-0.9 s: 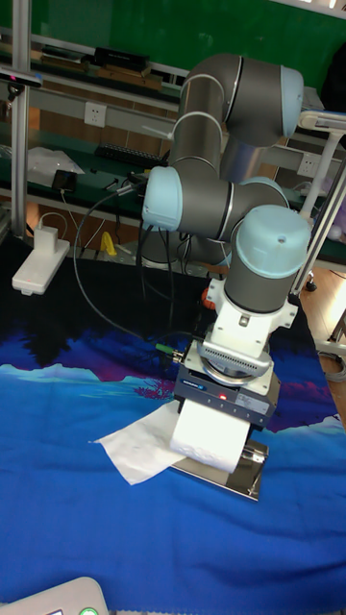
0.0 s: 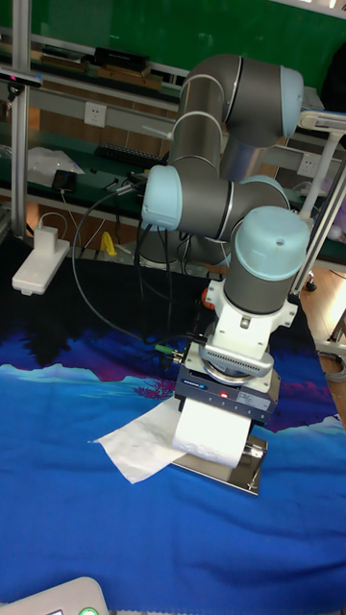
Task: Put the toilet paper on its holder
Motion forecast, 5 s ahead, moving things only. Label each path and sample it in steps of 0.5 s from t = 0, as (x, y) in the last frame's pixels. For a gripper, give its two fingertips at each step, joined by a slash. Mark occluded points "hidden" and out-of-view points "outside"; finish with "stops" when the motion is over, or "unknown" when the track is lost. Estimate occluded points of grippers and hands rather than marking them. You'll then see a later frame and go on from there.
white toilet paper roll: (213, 424) (216, 424) (219, 424) (222, 424) (218, 427) (215, 429) (215, 427) (224, 432) (234, 438) (243, 442) (245, 442)
metal toilet paper holder: (219, 454) (222, 454) (224, 453) (227, 453) (226, 457) (226, 460) (226, 460) (227, 460) (227, 459) (228, 459) (231, 459)
robot gripper: (183, 418)/(245, 434) (186, 418)/(248, 434) (188, 417)/(251, 434) (191, 417)/(254, 434) (187, 419)/(250, 439) (184, 420)/(247, 442) (184, 417)/(247, 441) (194, 421)/(257, 447) (204, 426)/(267, 453) (212, 430)/(276, 457) (213, 431)/(279, 453)

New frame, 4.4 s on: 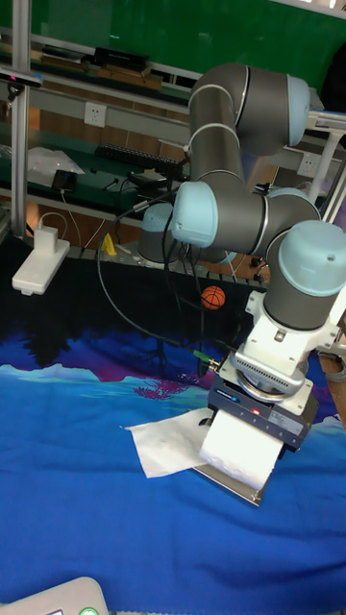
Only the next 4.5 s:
white toilet paper roll: (242, 442) (244, 442) (247, 442) (249, 442) (254, 449) stops
metal toilet paper holder: (228, 459) (230, 459) (233, 458) (236, 458) (242, 462) (245, 463) stops
robot gripper: (212, 430)/(276, 457) (213, 431)/(279, 454) (214, 432)/(281, 451) (215, 433)/(284, 447) (223, 438)/(295, 454) (210, 441)/(282, 457) (183, 443)/(253, 459) (157, 446)/(224, 461) (129, 462)/(197, 476) (112, 473)/(181, 486)

